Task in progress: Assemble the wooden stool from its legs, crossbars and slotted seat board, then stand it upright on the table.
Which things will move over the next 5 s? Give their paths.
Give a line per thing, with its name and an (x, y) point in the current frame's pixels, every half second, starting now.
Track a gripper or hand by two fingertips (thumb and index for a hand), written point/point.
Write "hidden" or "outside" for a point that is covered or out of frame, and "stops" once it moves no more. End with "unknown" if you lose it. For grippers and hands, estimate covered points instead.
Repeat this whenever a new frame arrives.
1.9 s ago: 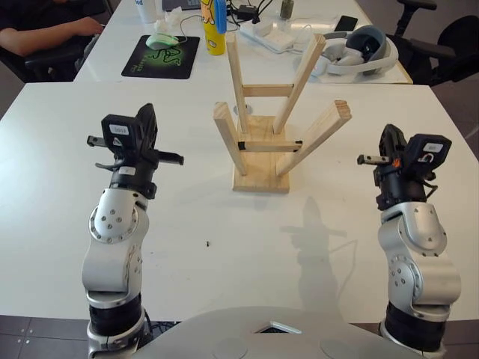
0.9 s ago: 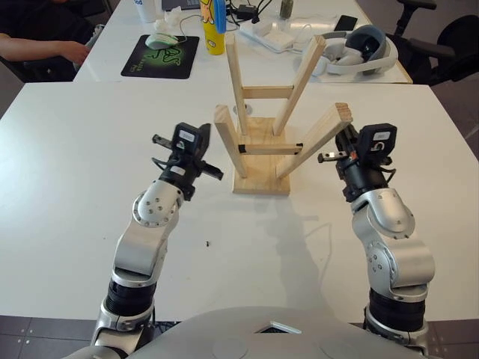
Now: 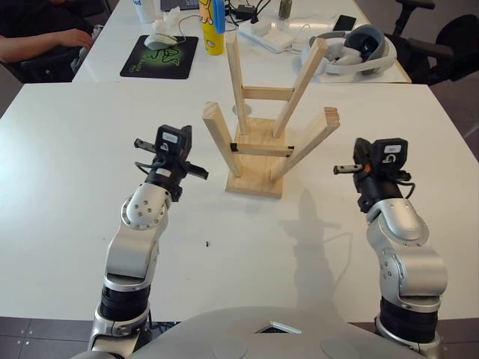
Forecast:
wooden stool: (266, 128) (271, 129) (276, 129) (265, 135) (235, 161) (259, 172) (275, 178) (274, 178) (269, 177) (264, 178) (259, 178)
left gripper: (187, 126)/(191, 126) (179, 125)/(182, 126) (171, 125)/(174, 126) (173, 144)/(176, 147) (156, 155)/(159, 157) (168, 175)/(170, 178) (173, 194)/(175, 196) (176, 206)/(177, 209) (186, 212)/(188, 214) (190, 215)/(192, 218) (194, 218)/(195, 221)
right gripper: (356, 138)/(360, 138) (344, 142)/(348, 141) (332, 147)/(336, 144) (278, 150)/(281, 147) (225, 174)/(227, 171) (237, 143)/(239, 139) (244, 124)/(247, 120) outside (347, 216)/(349, 213) (332, 219)/(333, 216) (317, 221)/(318, 218)
human hand: (90, 36)/(93, 43) (80, 26)/(84, 32) (70, 16)/(76, 22) outside outside outside outside outside outside outside outside

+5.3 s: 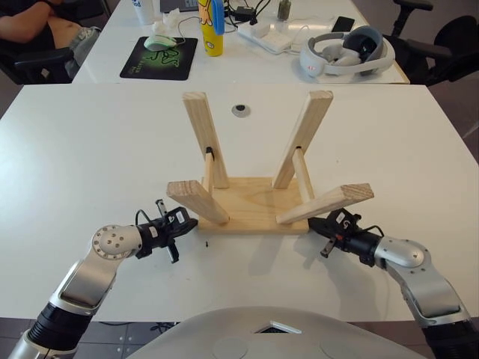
wooden stool: (256, 178) (249, 156) (250, 149) (249, 160) (249, 161) (249, 154) (250, 145) (251, 135) (251, 120) (252, 105) (252, 97)
left gripper: (197, 220)/(198, 223) (185, 201)/(186, 204) (183, 187)/(183, 191) (181, 192)/(182, 196) (174, 207)/(176, 209) (176, 200)/(178, 203) (181, 189)/(182, 191) (184, 174)/(184, 177) (181, 147)/(181, 150) (178, 119)/(178, 123) (176, 96)/(176, 99)
right gripper: (308, 223)/(308, 219) (309, 207)/(310, 203) (314, 199)/(315, 195) (317, 197)/(318, 194) (324, 207)/(326, 205) (319, 203)/(320, 200) (311, 194)/(312, 191) (306, 181)/(307, 178) (315, 154)/(317, 151) (325, 127)/(326, 123) (332, 105)/(334, 101)

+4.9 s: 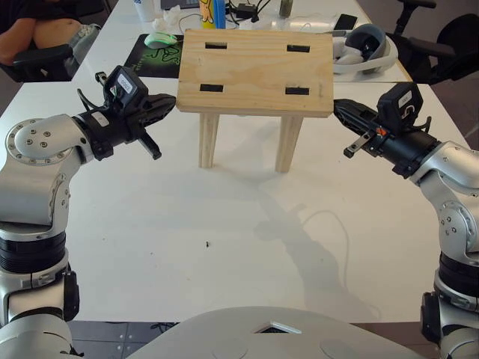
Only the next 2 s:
wooden stool: (252, 93) (248, 105) (242, 107) stops
left gripper: (176, 97)/(176, 101) (157, 97)/(158, 100) (116, 95)/(119, 96) (100, 50)/(104, 50) (103, 33)/(106, 33)
right gripper: (332, 105)/(334, 101) (343, 113)/(345, 110) (368, 118)/(372, 116) (383, 73)/(387, 72) (378, 44)/(382, 43)
human hand: outside outside outside (77, 23)/(83, 29) (88, 29)/(93, 37)

